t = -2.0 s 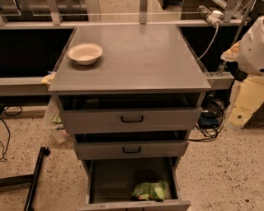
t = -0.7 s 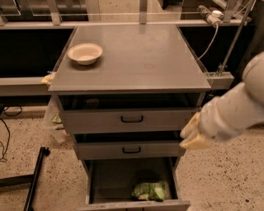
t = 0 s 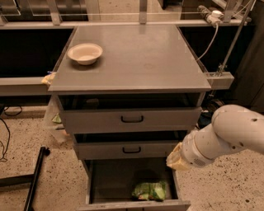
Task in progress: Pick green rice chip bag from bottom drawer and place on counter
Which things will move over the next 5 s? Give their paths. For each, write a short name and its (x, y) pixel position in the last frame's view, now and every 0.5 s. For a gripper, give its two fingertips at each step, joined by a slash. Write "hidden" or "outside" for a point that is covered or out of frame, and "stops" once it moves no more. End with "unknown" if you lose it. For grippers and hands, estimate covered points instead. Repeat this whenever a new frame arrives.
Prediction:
robot gripper: (167, 161)/(167, 164) (169, 168)/(170, 171) (164, 170)/(165, 173) (158, 174)/(158, 177) (155, 183)/(156, 187) (154, 185)/(155, 189) (153, 185)/(154, 188) (151, 184)/(151, 188) (151, 178)/(148, 195) (151, 171)/(148, 197) (152, 169)/(148, 198)

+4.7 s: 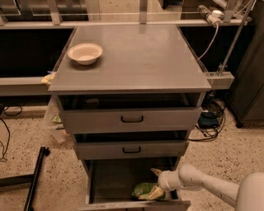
green rice chip bag: (149, 191) (149, 191) (149, 191) (150, 192) (150, 192) (151, 192) (153, 191) (156, 188) (159, 178) (163, 168) (164, 164)
robot gripper: (151, 169)/(147, 198) (152, 169)/(148, 198) (153, 170)/(148, 197) (154, 174)/(149, 197) (154, 178)/(151, 194) (153, 182)/(151, 191) (155, 182)/(153, 190) (157, 178)/(156, 186) (160, 168)/(159, 175) (162, 157)/(162, 164) (163, 153)/(162, 160)

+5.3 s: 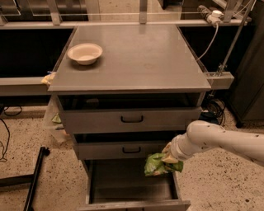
green rice chip bag: (163, 163) (160, 148) (156, 130) (155, 123) (155, 116) (157, 101) (158, 87) (150, 79) (141, 71) (135, 61) (133, 57)
robot gripper: (162, 152)/(162, 159) (161, 138)/(160, 147) (158, 121)/(156, 131) (157, 114)/(154, 125) (158, 106)/(155, 117) (161, 90)/(158, 101) (164, 73)/(160, 84) (156, 66)/(152, 77) (147, 59)/(143, 69) (140, 50)/(136, 59) (137, 45)/(133, 54)

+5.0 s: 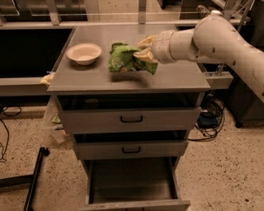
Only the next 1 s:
green rice chip bag: (133, 57) (134, 59) (136, 64)
robot gripper: (137, 45)/(133, 54) (138, 44)/(133, 57) (139, 39)/(130, 64)

